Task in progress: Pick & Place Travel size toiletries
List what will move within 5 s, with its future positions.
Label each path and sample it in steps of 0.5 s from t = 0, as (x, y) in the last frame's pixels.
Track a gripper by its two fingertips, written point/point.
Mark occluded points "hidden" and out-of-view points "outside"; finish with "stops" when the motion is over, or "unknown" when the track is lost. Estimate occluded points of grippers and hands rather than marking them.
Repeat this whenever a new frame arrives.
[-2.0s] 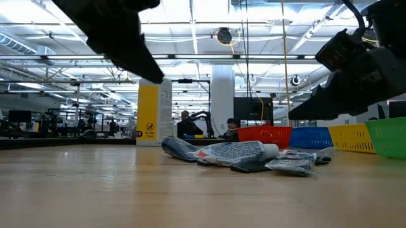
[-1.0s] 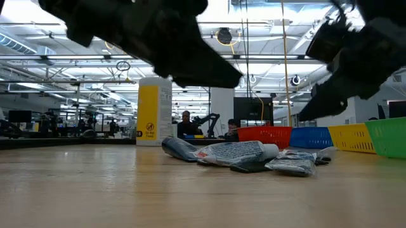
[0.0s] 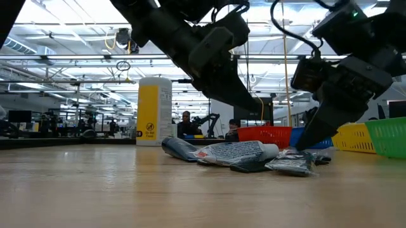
white toothpaste tube: (235, 153) (235, 153) (234, 150) (201, 150) (188, 150) stops
dark blue tube: (181, 149) (181, 149) (175, 150) (153, 148) (140, 148) stops
black comb: (270, 165) (270, 165) (273, 166) (265, 167) (265, 167) (265, 167) (260, 168) (254, 169) (249, 170) stops
plastic-wrapped black comb: (297, 156) (297, 156) (297, 156) (289, 155) (289, 155) (290, 155) (287, 155) (282, 155) (276, 156) (263, 156) (250, 156)
plastic-wrapped black comb: (222, 161) (222, 161) (217, 159) (197, 155) (184, 154) stops
robot's left gripper: (257, 108)/(257, 108) (264, 107)/(265, 107) (261, 153)/(261, 153) (220, 141)/(220, 141) (241, 133)/(241, 133) (263, 166)/(263, 166) (261, 172)/(261, 172) (258, 175)/(258, 175) (225, 139)/(226, 139) (222, 118)/(222, 118) (242, 157)/(242, 157)
robot's right gripper: (300, 141)/(293, 151) (310, 148)/(300, 161) (324, 150)/(313, 166) (303, 154)/(301, 166) (282, 143)/(285, 155) (278, 154)/(284, 166) (277, 150)/(282, 164) (273, 125)/(273, 142) (299, 136)/(289, 144) (244, 131)/(247, 130) (267, 158)/(264, 158)

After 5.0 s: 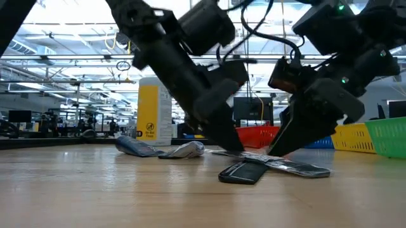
black comb: (247, 171) (241, 174) (216, 184) stops
plastic-wrapped black comb: (250, 156) (263, 157) (273, 132) (275, 132) (268, 127) (266, 122) (266, 125) (268, 129) (269, 133) hidden (401, 112)
plastic-wrapped black comb: (293, 166) (292, 166) (282, 166) stops
robot's left gripper: (242, 157)/(242, 157) (247, 157)/(247, 157) (238, 151)/(238, 151) (244, 128)/(244, 128) (260, 103)/(262, 117) (248, 132)/(250, 146) (246, 150)/(247, 151) (247, 154)/(247, 154) (250, 151)/(250, 152) (227, 48)/(238, 43) (212, 64)/(221, 66)
robot's right gripper: (267, 158)/(264, 158) (287, 154)/(274, 159) (310, 102)/(286, 117) (299, 115)/(286, 120) (288, 110)/(284, 111) (290, 109)/(288, 110) (299, 124)/(290, 123) (293, 129)/(288, 125) (292, 143)/(291, 142) (395, 52)/(395, 52) outside

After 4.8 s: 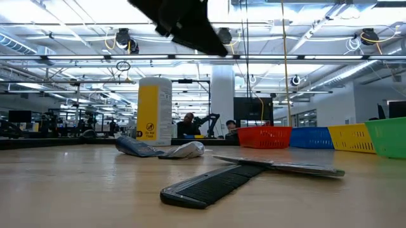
white toothpaste tube: (187, 150) (187, 150) (187, 150) (187, 150) (187, 150) (187, 150) (187, 150) (187, 150) (187, 150) (193, 148) (210, 143)
robot's left gripper: (217, 53)/(226, 54) (213, 65)/(221, 66) (218, 64)/(226, 63) (225, 63)/(233, 58) (225, 63)/(233, 58) (219, 11)/outside (173, 15)/(174, 4) (168, 100)/(175, 100) (199, 96)/(210, 92) (184, 145)/(196, 147) (187, 145)/(191, 148)
robot's right gripper: outside outside outside outside (405, 124)/(392, 129) outside (307, 54)/(301, 62) (292, 91)/(277, 102) (309, 86)/(286, 101) (302, 87)/(282, 102) (303, 91)/(283, 104)

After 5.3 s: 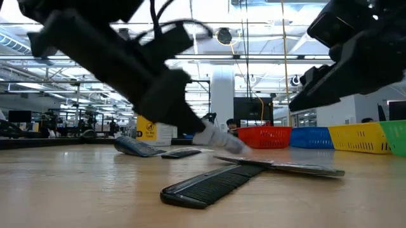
white toothpaste tube: (220, 139) (242, 109) (240, 141) (237, 153) (228, 152) (227, 148) (235, 148) (229, 148) (256, 133) hidden hidden
robot's left gripper: (206, 127)/(206, 127) (239, 70)/(239, 70) (241, 71)/(241, 71) (215, 104)/(216, 104) (205, 116)/(205, 116) (202, 113)/(202, 113) (201, 111)/(202, 111) (205, 106)/(205, 106) stops
robot's right gripper: (304, 96)/(288, 106) (310, 61)/(299, 68) (294, 106)/(287, 106) (275, 114)/(262, 121) (234, 152)/(231, 151) (241, 147)/(241, 147) (230, 140)/(235, 143) (235, 164)/(242, 163) (262, 144)/(263, 144) (301, 115)/(303, 115) (317, 124)/(319, 123)

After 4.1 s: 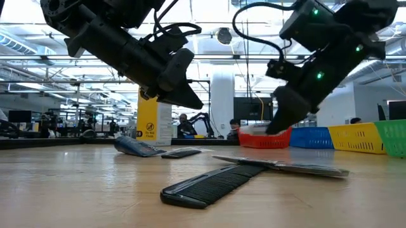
black comb: (216, 184) (216, 184) (216, 184) (216, 184) (216, 184) (216, 184) (216, 184) (221, 183) (224, 180) (204, 182) (185, 188)
plastic-wrapped black comb: (284, 166) (284, 166) (284, 166) (284, 166) (284, 166) (284, 166) (284, 166) (287, 163) (293, 161) (299, 146) (339, 115)
robot's left gripper: (203, 106)/(204, 105) (202, 105)/(203, 105) (202, 104)/(203, 104) (204, 102)/(205, 102) (210, 69)/(211, 68) (216, 34)/(216, 33) (203, 69)/(202, 67) (240, 150)/(240, 150) (243, 173)/(243, 173) (256, 114)/(257, 113) (221, 81)/(221, 80)
robot's right gripper: (267, 135)/(267, 134) (312, 116)/(314, 116) (319, 125)/(321, 125) (312, 131)/(320, 130) (283, 99)/(291, 100) (276, 67)/(270, 71) (312, 109)/(290, 127) (283, 143)/(276, 169) (269, 159)/(268, 178) (263, 156)/(263, 157) (343, 91)/(343, 91)

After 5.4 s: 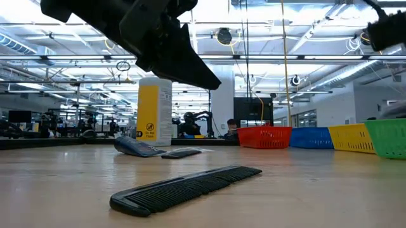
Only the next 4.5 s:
dark blue tube: (138, 148) (138, 148) (138, 148) (138, 148) (138, 148) (138, 148) (150, 132) (165, 111) (180, 91) (225, 99)
robot's left gripper: (219, 85)/(219, 84) (219, 85)/(220, 84) (203, 81)/(203, 81) (163, 60)/(163, 60) (144, 110)/(140, 114) (139, 147)/(121, 154) (139, 146)/(136, 146) (179, 92)/(178, 88) (184, 89)/(183, 84) (208, 45)/(202, 26)
robot's right gripper: outside outside outside (313, 3)/(299, 20) (272, 96)/(262, 100) (281, 113)/(268, 116) (270, 109)/(260, 114) (229, 82)/(221, 67) (208, 72)/(202, 62) (233, 102)/(232, 101)

